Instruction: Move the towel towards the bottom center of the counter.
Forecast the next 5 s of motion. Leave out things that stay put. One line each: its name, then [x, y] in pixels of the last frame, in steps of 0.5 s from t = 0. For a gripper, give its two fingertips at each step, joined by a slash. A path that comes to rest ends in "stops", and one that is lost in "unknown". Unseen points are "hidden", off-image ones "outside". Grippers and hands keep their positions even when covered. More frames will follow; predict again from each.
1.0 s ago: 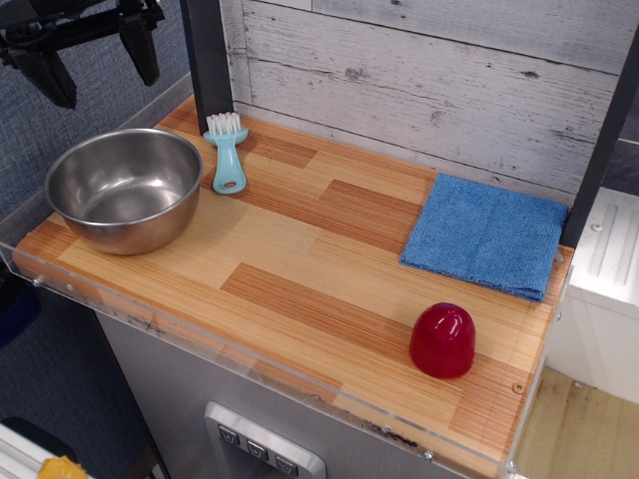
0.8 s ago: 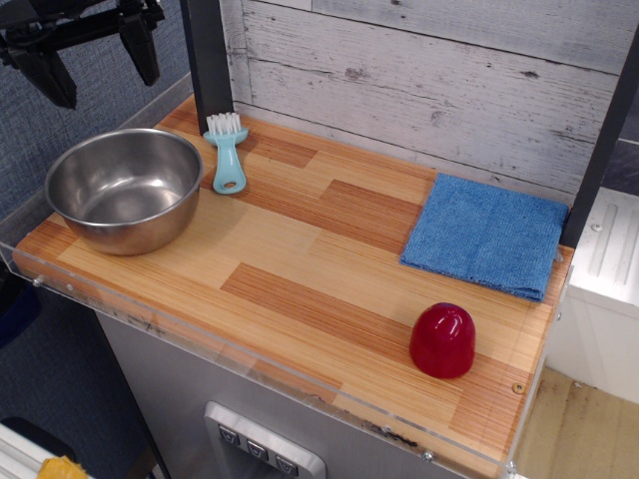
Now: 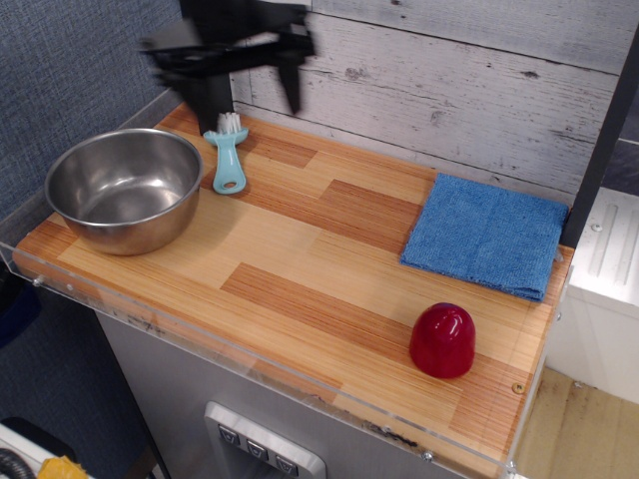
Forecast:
blue folded towel: [486, 236] [486, 236] [486, 236] [486, 236] [486, 236] [492, 231] [465, 242] [393, 235] [324, 231] [278, 264] [259, 298]
black two-finger gripper: [212, 132]/[296, 112] [328, 182]/[409, 181] [384, 204]/[463, 210] [410, 210]/[486, 219] [423, 224]/[497, 234] [436, 229]/[507, 242] [409, 241]/[478, 258] [339, 235]/[405, 251] [272, 232]/[334, 246] [222, 263]/[286, 283] [193, 298]/[260, 321]

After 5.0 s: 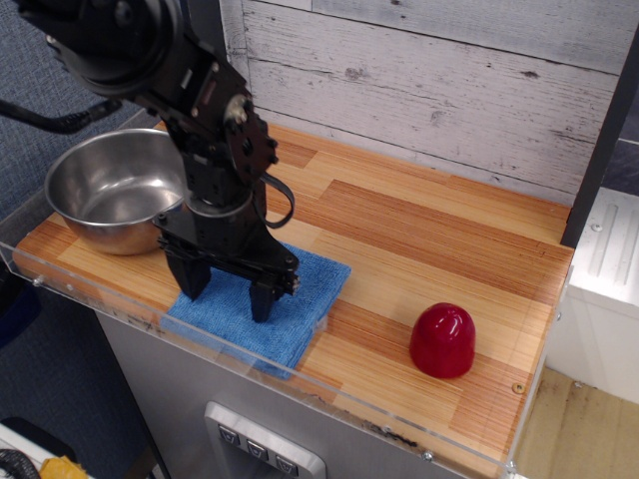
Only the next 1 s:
black two-finger gripper: [193, 298]/[260, 321] [194, 222]/[268, 229] [181, 145]/[263, 139]

